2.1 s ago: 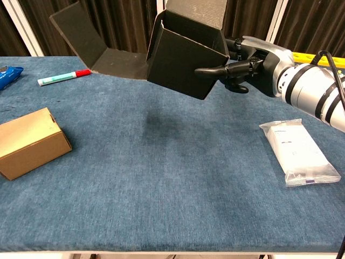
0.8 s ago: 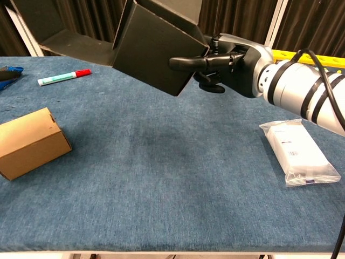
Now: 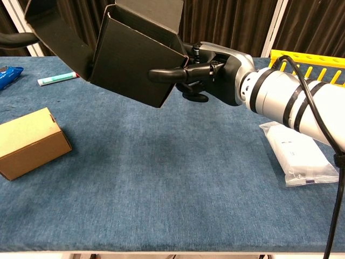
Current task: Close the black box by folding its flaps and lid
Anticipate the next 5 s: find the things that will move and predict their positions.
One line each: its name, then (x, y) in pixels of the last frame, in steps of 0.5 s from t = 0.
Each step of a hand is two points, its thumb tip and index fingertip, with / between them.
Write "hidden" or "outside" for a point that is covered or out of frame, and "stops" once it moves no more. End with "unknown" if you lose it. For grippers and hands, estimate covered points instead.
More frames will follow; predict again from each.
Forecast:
black cardboard box: (128, 54) (120, 63) (122, 64) (125, 71) (127, 80) (128, 84) (130, 89) (131, 87) (134, 80) (143, 79) (147, 90)
left robot hand: (39, 37)/(35, 0) (57, 52)/(71, 1) (66, 72)/(86, 23) (83, 89)/(100, 47) (94, 101)/(110, 65) (99, 109)/(110, 77) (104, 119)/(118, 83) (107, 118)/(118, 81) (103, 111)/(117, 75) (89, 100)/(111, 57) (70, 85)/(89, 32)
right robot hand: (149, 75)/(160, 46) (140, 86)/(147, 52) (141, 87)/(148, 51) (143, 89)/(147, 53) (146, 89)/(145, 53) (147, 94)/(144, 59) (147, 97)/(145, 66) (149, 92)/(143, 59) (152, 87)/(146, 53) (161, 88)/(155, 55) (163, 101)/(159, 66)

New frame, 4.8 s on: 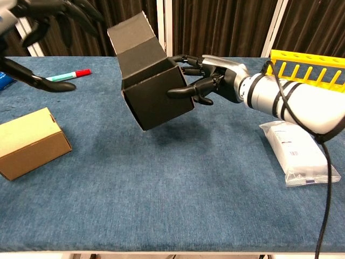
black cardboard box: (151, 85) (141, 97) (150, 104) (150, 105) (150, 105) (150, 105) (152, 100) (153, 93) (138, 96) (128, 103) (129, 104)
left robot hand: (75, 87)/(98, 36) (61, 83)/(77, 26) (67, 104)/(86, 30) (86, 121)/(104, 59) (105, 133)/(122, 80) (121, 136)/(133, 88) (129, 128)/(136, 84) (126, 126)/(136, 71) (127, 113)/(114, 67) (106, 125)/(109, 76) (72, 129)/(93, 74)
right robot hand: (167, 93)/(162, 61) (156, 113)/(154, 74) (194, 120)/(185, 78) (240, 72)/(222, 29) (260, 55)/(239, 11) (266, 60)/(246, 18) (262, 71)/(251, 40) (193, 47)/(189, 23) (128, 53)/(133, 23) (127, 74)/(131, 40) (131, 82)/(125, 45)

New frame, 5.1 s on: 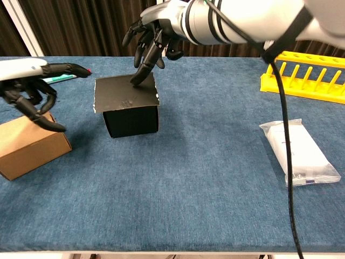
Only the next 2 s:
black cardboard box: (129, 105) (130, 106) (133, 105) (135, 103) (140, 103)
brown cardboard box: (29, 143) (29, 143) (15, 139) stops
left robot hand: (66, 129)/(90, 74) (30, 160)/(78, 104) (5, 153)/(42, 116) (3, 132)/(35, 93) outside
right robot hand: (132, 83)/(123, 46) (133, 105)/(116, 70) (138, 110)/(125, 82) (147, 94)/(134, 63) (161, 72)/(140, 26)

